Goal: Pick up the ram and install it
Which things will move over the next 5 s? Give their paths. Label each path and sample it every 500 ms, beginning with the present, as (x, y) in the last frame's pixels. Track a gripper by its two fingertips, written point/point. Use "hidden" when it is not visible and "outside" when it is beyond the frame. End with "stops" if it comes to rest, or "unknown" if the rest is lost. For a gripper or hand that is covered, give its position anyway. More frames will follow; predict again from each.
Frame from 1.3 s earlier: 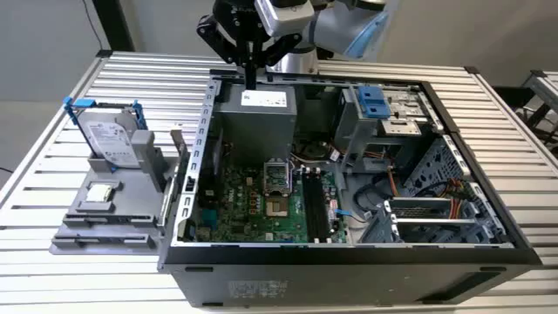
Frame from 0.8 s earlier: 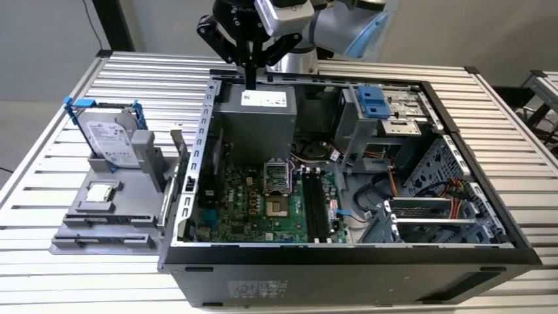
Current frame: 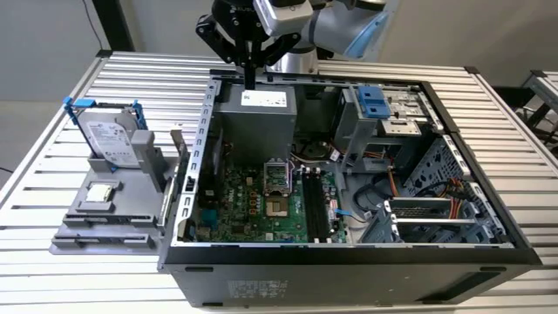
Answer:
gripper: (252, 85)/(252, 85) (247, 85)/(247, 85) (240, 85)/(240, 85) (232, 85)/(232, 85) (223, 85)/(223, 85) (214, 84)/(214, 84) (205, 84)/(205, 84) (197, 84)/(197, 84) (190, 83)/(190, 83) (184, 83)/(184, 83) (178, 83)/(178, 83)

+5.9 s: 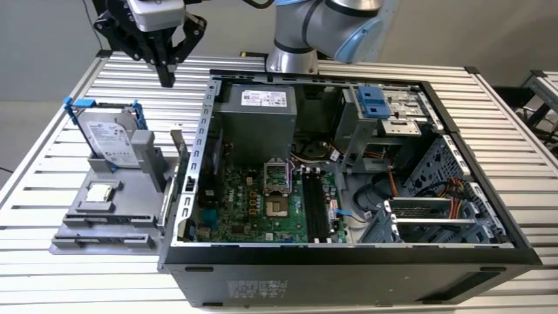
gripper: (170, 83)/(170, 83) (167, 83)/(167, 83) (163, 83)/(163, 83) (159, 82)/(159, 82) (156, 82)/(156, 82) (152, 82)/(152, 82) (149, 82)/(149, 82) (146, 82)/(146, 82) (143, 82)/(143, 82) (141, 82)/(141, 82) (139, 82)/(139, 82)

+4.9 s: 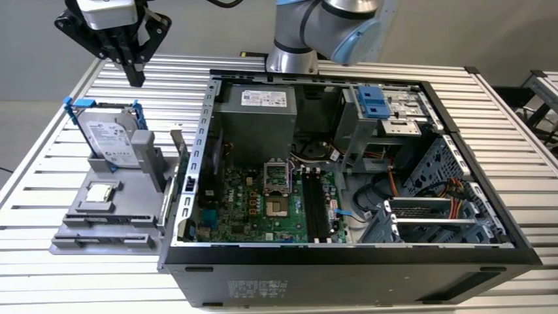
gripper: (139, 82)/(139, 82) (137, 82)/(137, 82) (136, 82)/(136, 82) (134, 82)/(134, 82) (126, 81)/(126, 81) (113, 81)/(113, 81) (101, 80)/(101, 80) (96, 80)/(96, 80) (94, 82)/(94, 82) (92, 85)/(92, 85) (91, 88)/(91, 88)

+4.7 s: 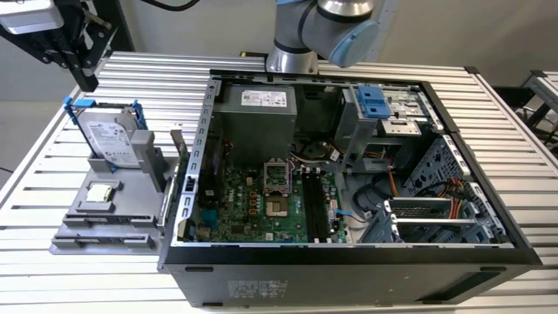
gripper: (92, 86)/(92, 86) (90, 88)/(90, 88) (89, 90)/(89, 90) (88, 91)/(88, 91) (86, 93)/(86, 93) (86, 94)/(86, 94) (85, 95)/(85, 95) (84, 96)/(84, 96) stops

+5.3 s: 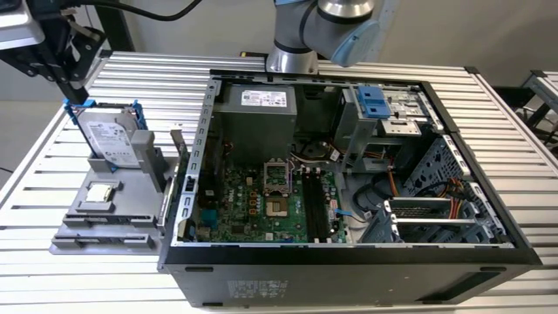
gripper: (81, 99)/(81, 99) (79, 100)/(79, 100) (76, 104)/(76, 104) (70, 113)/(70, 113) (64, 123)/(64, 123) (58, 134)/(58, 134) stops

